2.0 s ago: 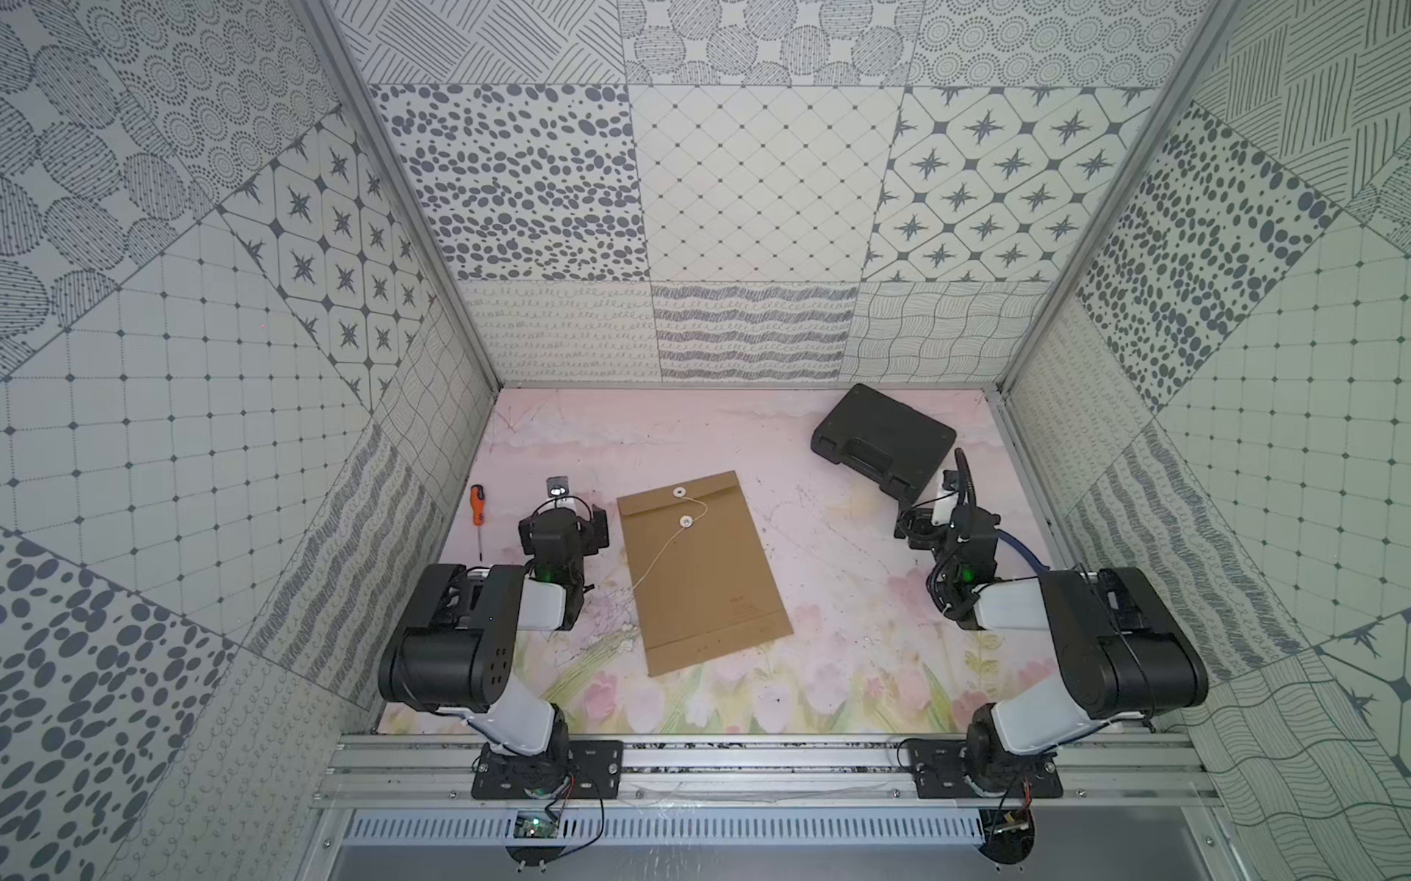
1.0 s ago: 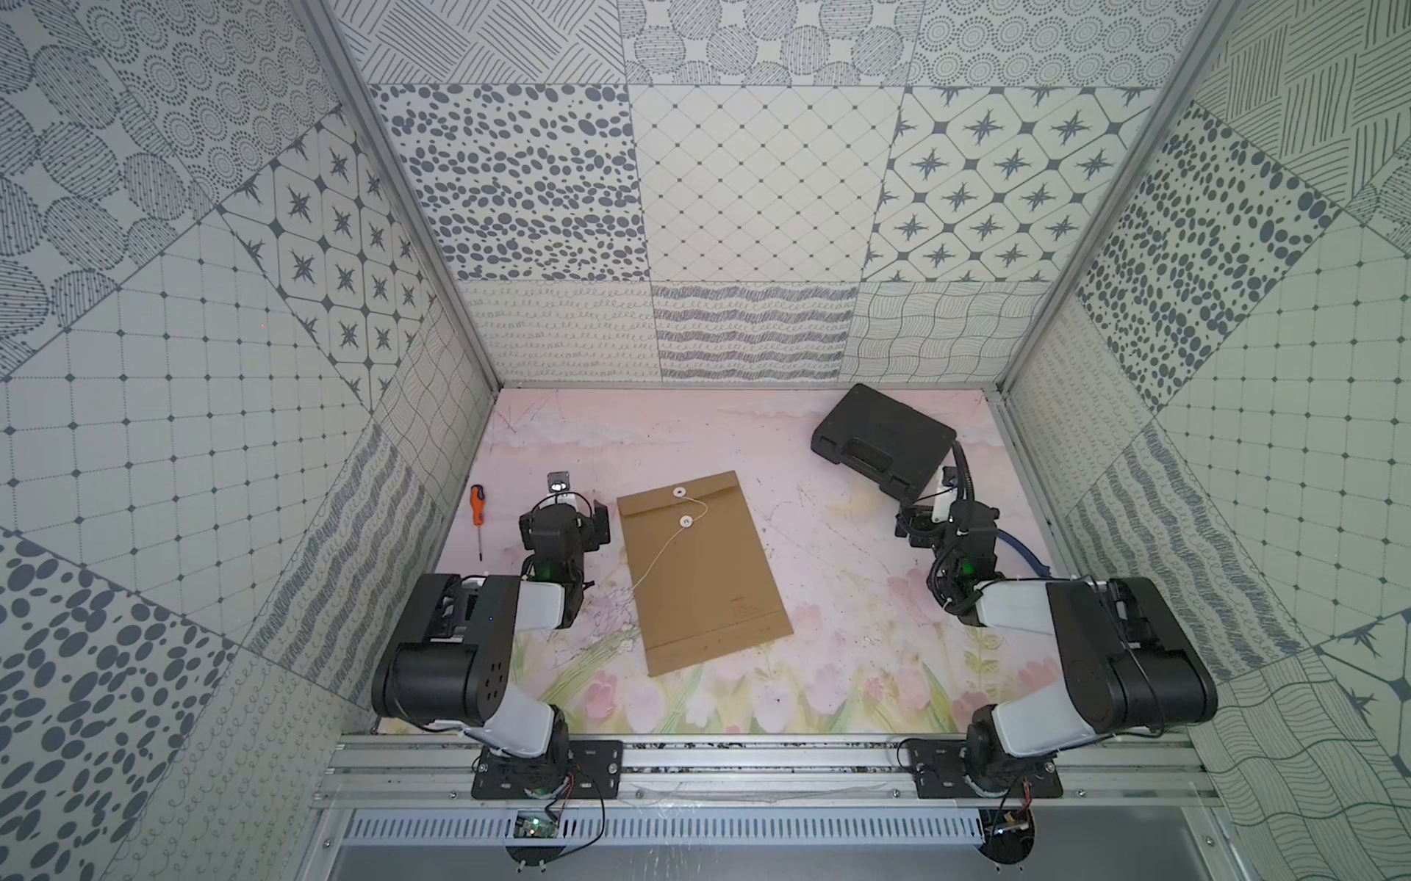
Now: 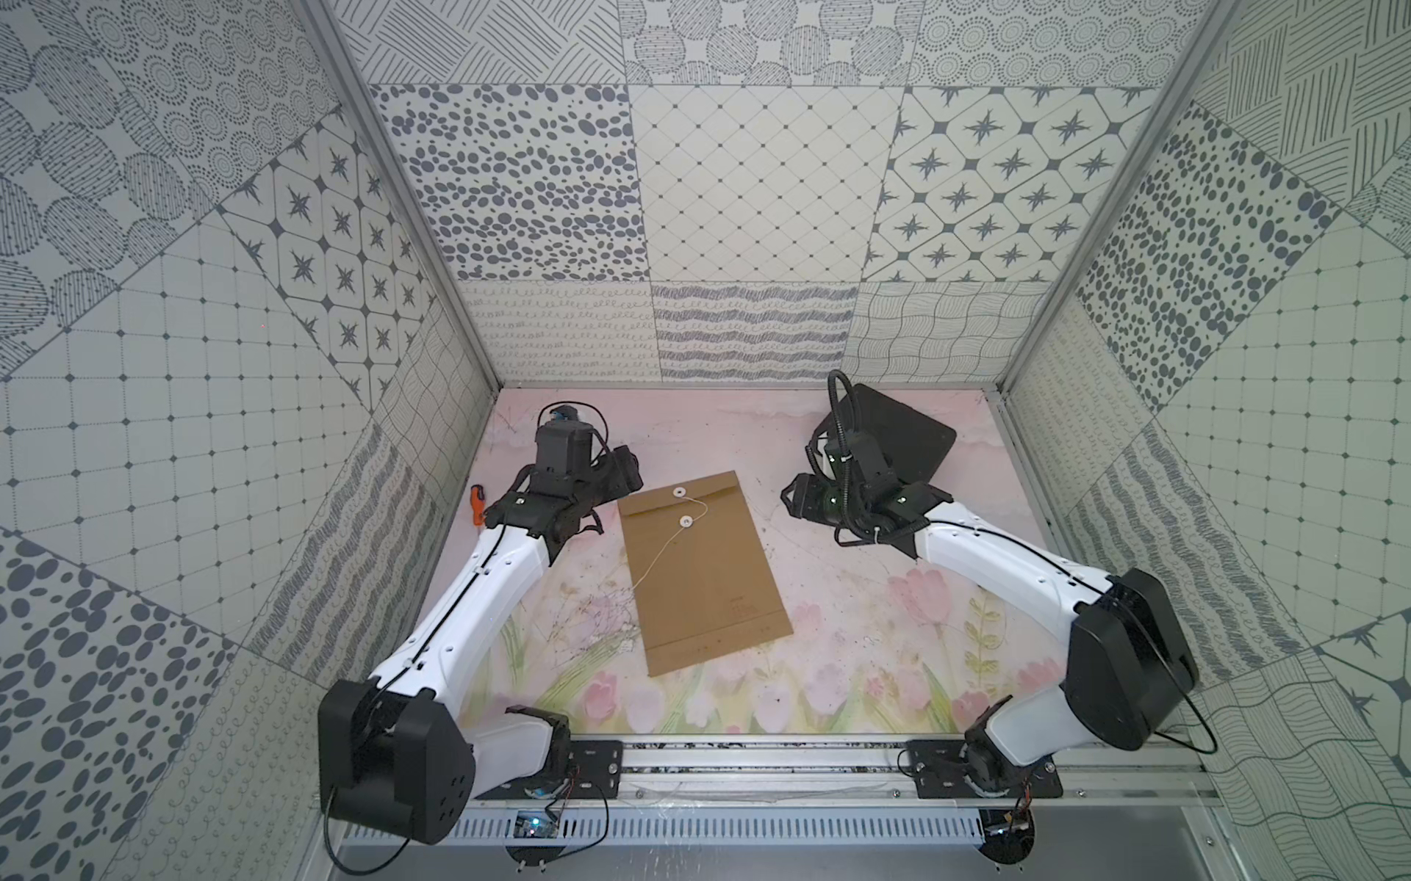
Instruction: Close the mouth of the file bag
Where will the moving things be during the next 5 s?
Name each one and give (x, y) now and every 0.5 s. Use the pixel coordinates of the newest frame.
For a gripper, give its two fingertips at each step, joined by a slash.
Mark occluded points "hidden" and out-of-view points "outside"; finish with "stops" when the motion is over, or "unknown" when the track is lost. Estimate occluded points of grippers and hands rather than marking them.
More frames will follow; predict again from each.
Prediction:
brown paper file bag: (703, 570) (703, 570) (704, 570) (706, 570) (707, 569) (713, 556) (710, 545) (708, 546) (703, 522) (693, 484) (709, 468)
robot's left gripper: (591, 476)/(633, 461) (616, 540)/(651, 516) (627, 555)/(650, 533) (631, 551)/(652, 529) (624, 544)/(646, 519) (606, 529)/(633, 493) (623, 483)/(637, 457) (626, 474)/(634, 451) (635, 450)/(635, 449) (647, 395)/(647, 395) (673, 380)/(673, 380)
robot's right gripper: (785, 493)/(809, 500) (742, 477)/(759, 491) (721, 475)/(733, 489) (724, 475)/(732, 488) (731, 479)/(731, 479) (723, 443)/(723, 443) (728, 435)/(728, 435) (729, 435)/(729, 435) (726, 431)/(731, 443) (774, 410)/(795, 416) (776, 411)/(785, 402)

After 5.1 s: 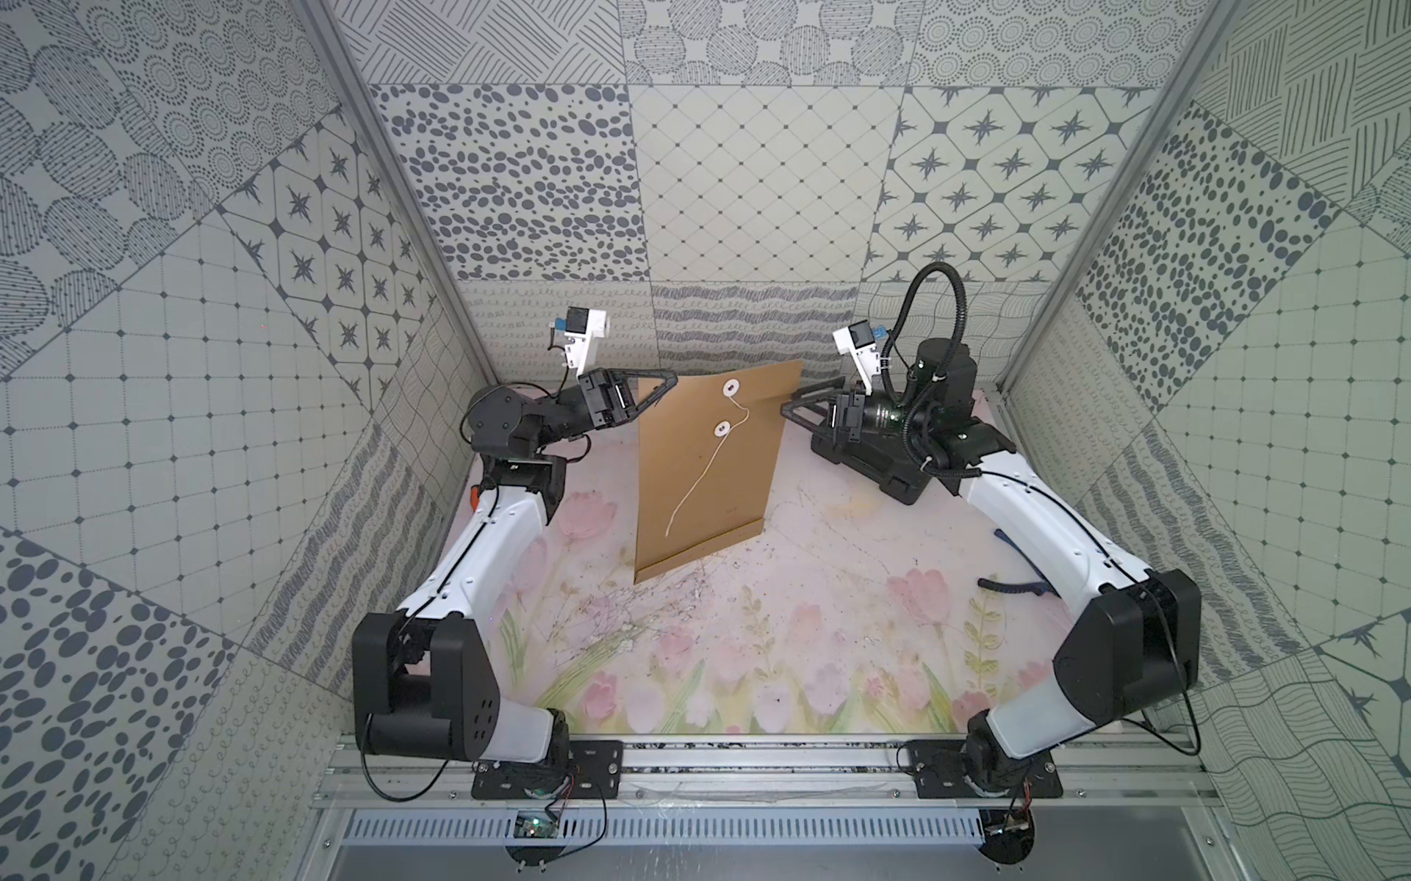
brown paper file bag: (712, 465) (729, 479) (730, 474) (737, 471) (746, 442) (750, 438) (727, 401) (707, 366) (703, 347) stops
robot's left gripper: (676, 378)/(676, 378) (688, 378)/(688, 378) (691, 379)/(690, 378) (686, 376)/(683, 374) (694, 411)/(693, 413) (703, 419)/(703, 420) (687, 393)/(687, 393) (673, 363)/(673, 363) (685, 355)/(686, 355) stops
robot's right gripper: (784, 408)/(793, 397) (802, 385)/(810, 371) (796, 393)/(795, 388) (802, 380)/(802, 380) (813, 347)/(813, 347) (816, 341)/(816, 341) (832, 321)/(842, 323) (745, 384)/(775, 380) (695, 411)/(719, 408) (694, 402)/(709, 401) (698, 420)/(698, 420)

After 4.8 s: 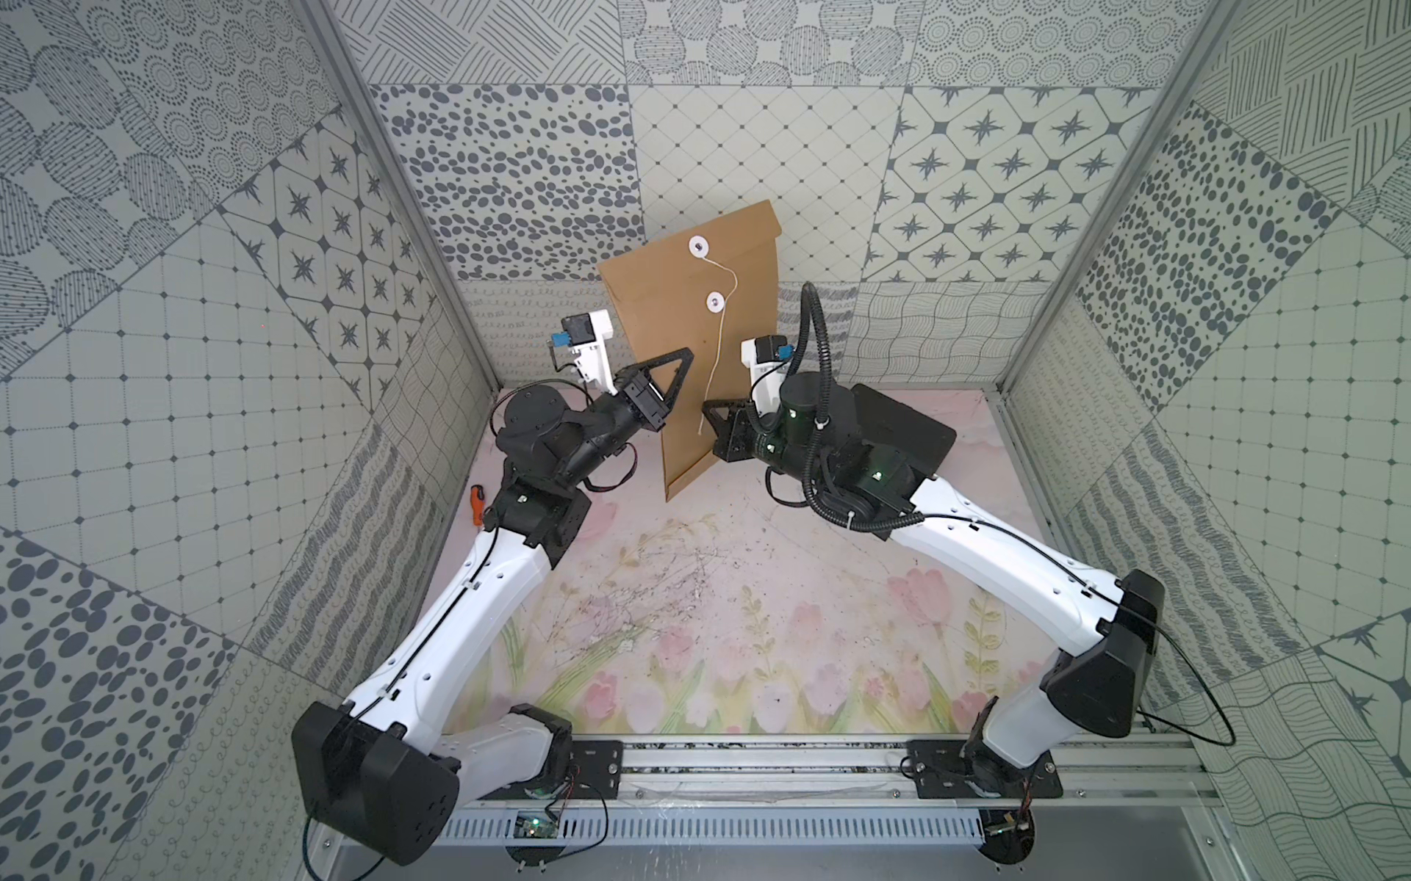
brown paper file bag: (701, 341) (717, 363) (723, 366) (721, 359) (721, 355) (724, 370) (726, 392) (731, 402) (734, 405) (761, 412) (783, 405)
robot's left gripper: (690, 353)/(690, 353) (694, 362)/(694, 362) (696, 363)/(696, 363) (698, 358)/(698, 358) (704, 359)/(704, 359) (699, 365)/(700, 365) (702, 380)/(702, 380) (711, 388)/(712, 388) (718, 388)/(718, 388) (734, 397)/(734, 397) (745, 393)/(745, 393)
robot's right gripper: (703, 407)/(703, 407) (686, 456)/(686, 456) (731, 442)/(737, 438) (727, 445)/(748, 437) (730, 428)/(732, 428) (773, 410)/(773, 410) (815, 379)/(815, 379) (732, 374)/(732, 374) (680, 388)/(680, 388) (682, 358)/(682, 358) (688, 381)/(688, 381)

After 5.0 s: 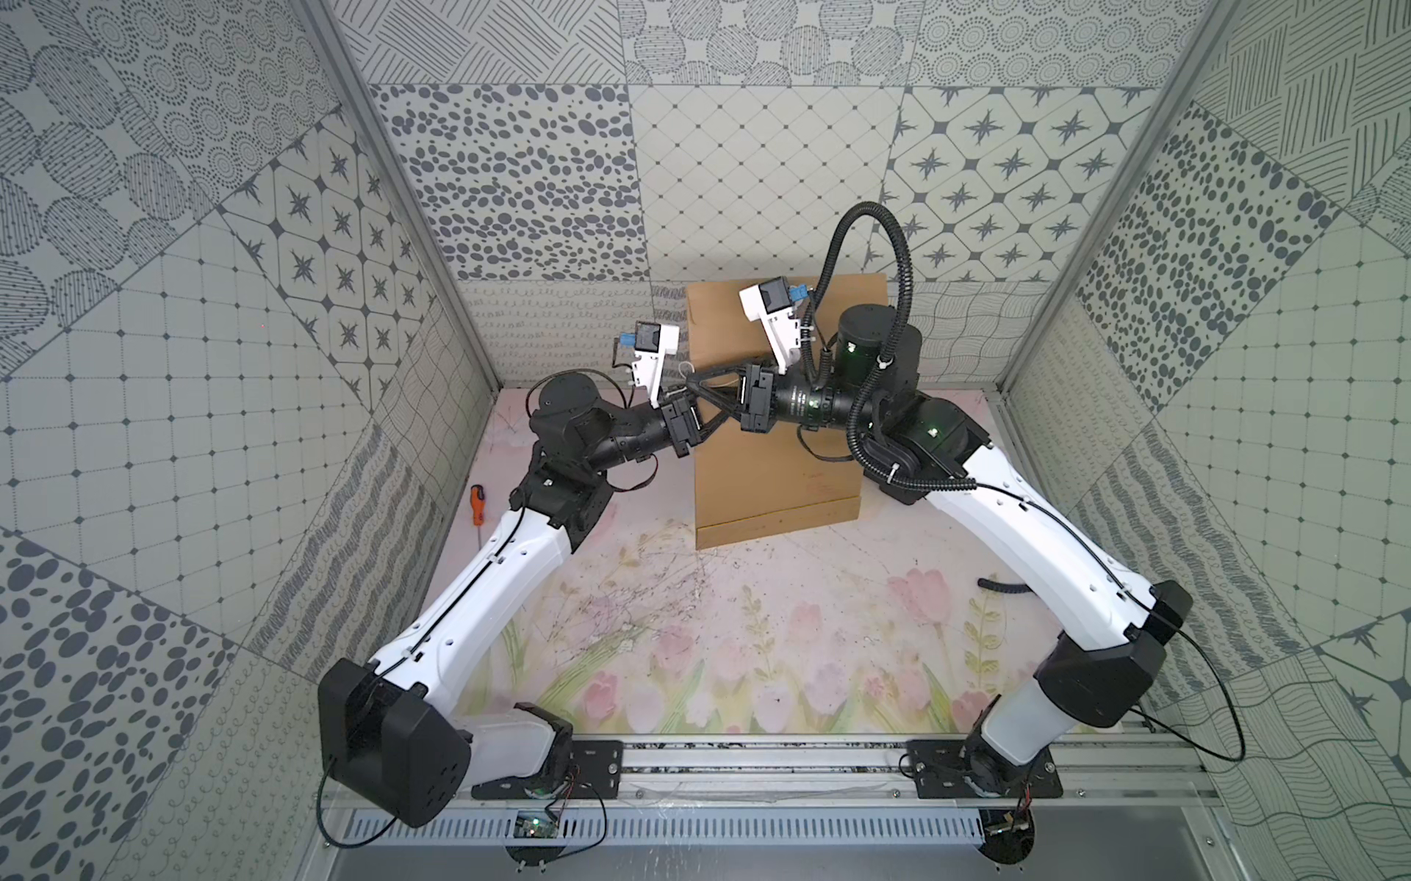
brown paper file bag: (783, 405) (783, 387) (781, 382) (774, 388) (774, 407) (767, 414) (767, 415) (773, 420) (770, 419) (764, 414) (758, 426)
robot's right gripper: (689, 381)/(689, 381) (739, 399)/(739, 399) (760, 406)/(760, 406) (792, 392)/(792, 392) (821, 397)/(821, 397) (840, 404)/(840, 404) (851, 405)/(851, 405) (861, 400)/(861, 400) (867, 398)/(867, 398) (871, 402)/(871, 402) (887, 356)/(887, 356)

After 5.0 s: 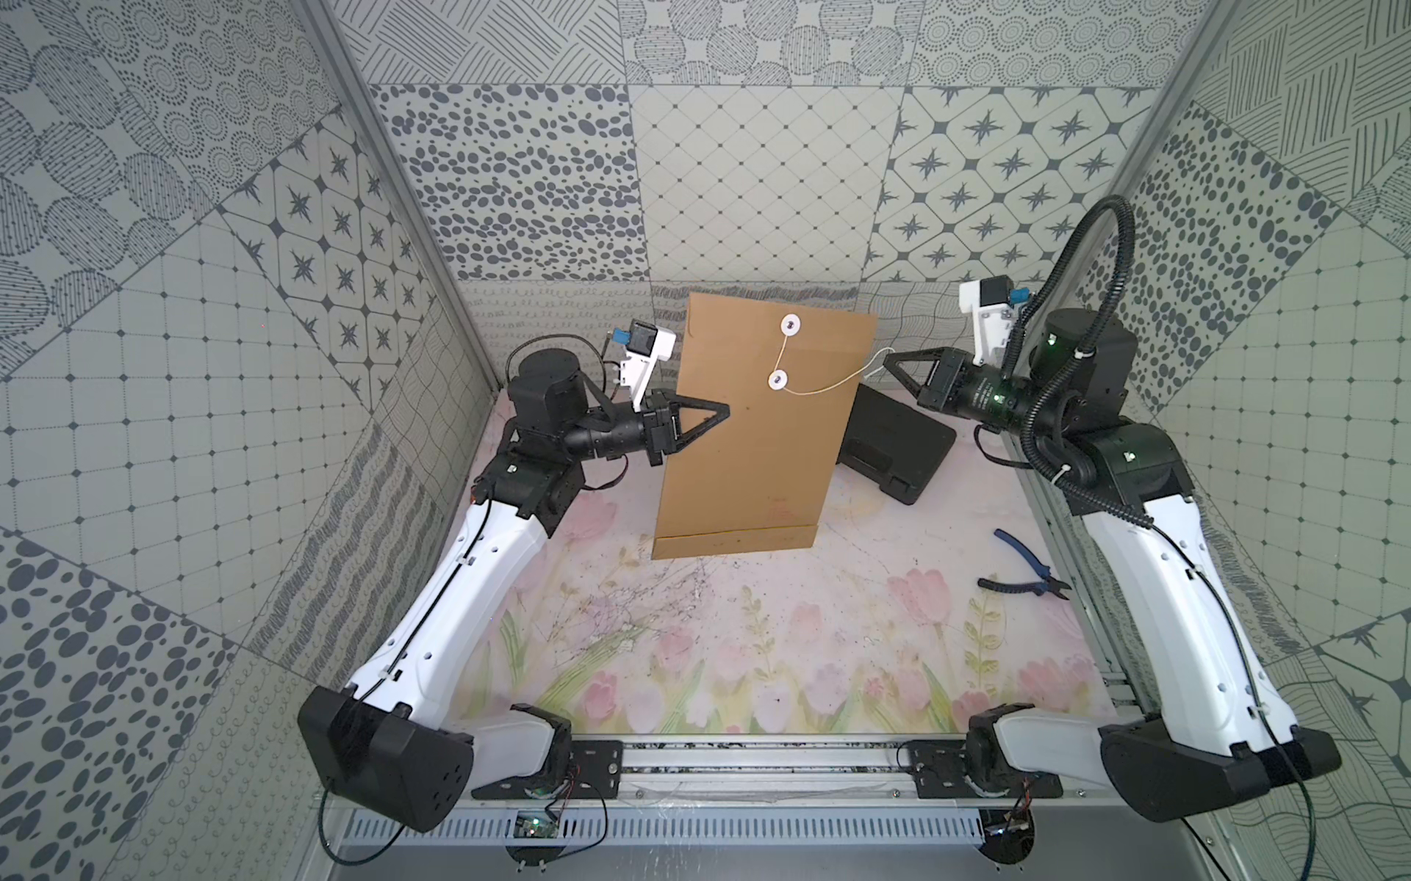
brown paper file bag: (758, 425) (757, 443) (771, 460) (778, 458) (765, 446) (763, 431) (755, 421) (750, 419) (746, 424) (741, 429) (737, 433)
robot's left gripper: (727, 410)/(727, 410) (730, 427)/(730, 427) (746, 445)/(746, 446) (751, 442)/(751, 442) (739, 424)/(739, 425) (730, 411)/(731, 411) (727, 404)/(727, 405) (724, 403)/(724, 403) (721, 408)/(722, 409) stops
robot's right gripper: (887, 360)/(887, 360) (854, 324)/(854, 324) (800, 304)/(800, 304) (710, 352)/(710, 352) (694, 424)/(694, 424) (704, 437)/(704, 437) (734, 458)/(734, 458) (782, 439)/(782, 439) (815, 423)/(815, 423) (847, 388)/(847, 388) (854, 369)/(854, 369)

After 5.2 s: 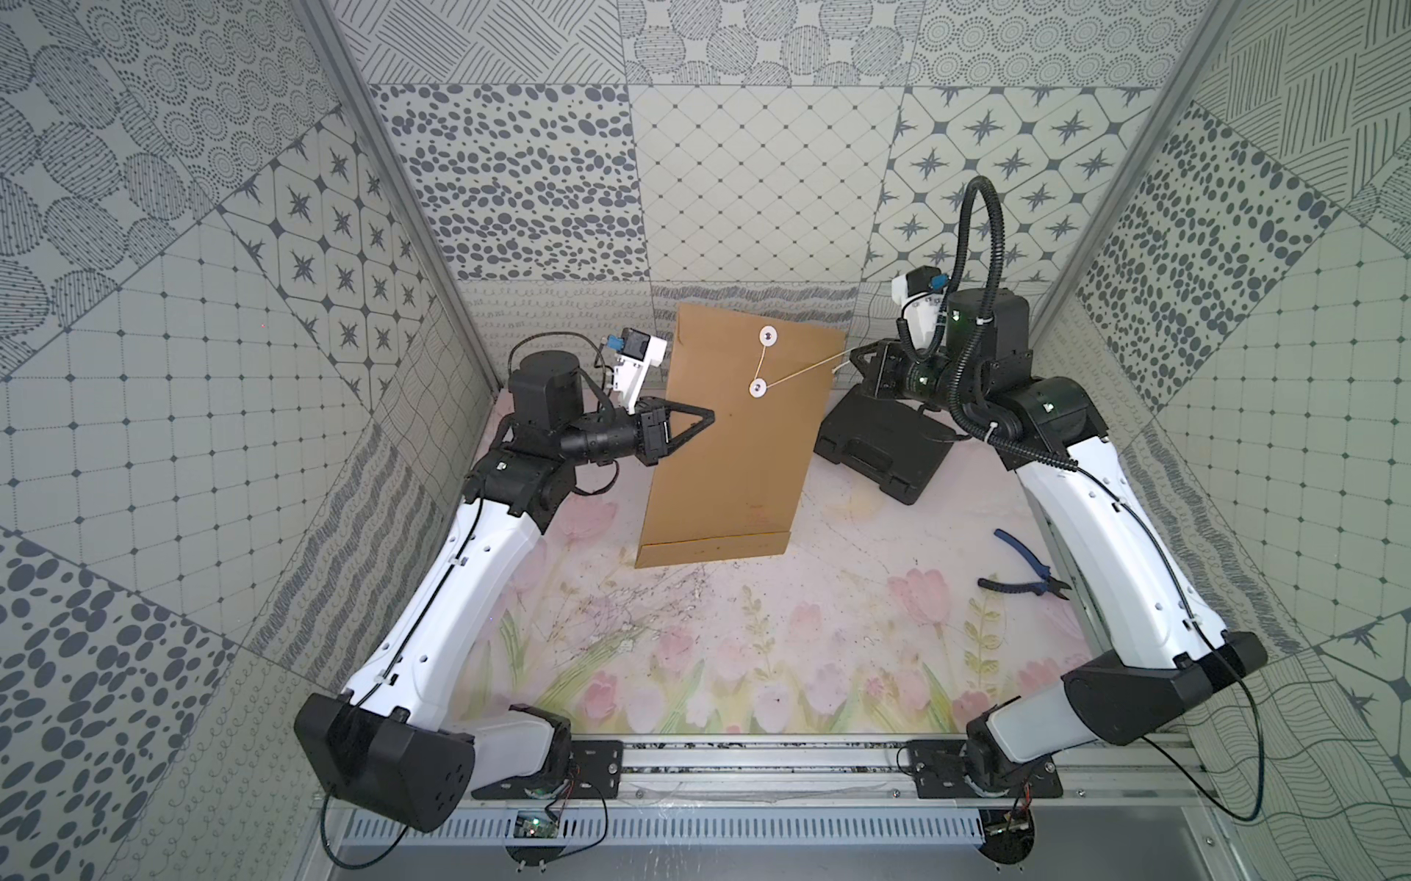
brown paper file bag: (736, 434) (734, 437) (731, 441) (726, 440) (721, 436) (730, 427) (730, 409) (733, 400) (738, 403) (735, 399) (730, 388)
robot's left gripper: (712, 416)/(712, 416) (712, 417)/(713, 417) (712, 423)/(712, 423) (712, 422)/(713, 423) (711, 419)/(711, 419) (708, 410)/(708, 410) (715, 398)/(715, 399) (716, 389)/(716, 389) (715, 384)/(715, 384) stops
robot's right gripper: (855, 354)/(855, 354) (825, 314)/(825, 314) (763, 311)/(763, 311) (705, 351)/(705, 351) (671, 399)/(671, 399) (743, 416)/(754, 413) (718, 438)/(740, 444) (735, 421)/(751, 428) (729, 426)/(745, 431) (706, 428)/(719, 431) (707, 411)/(714, 413)

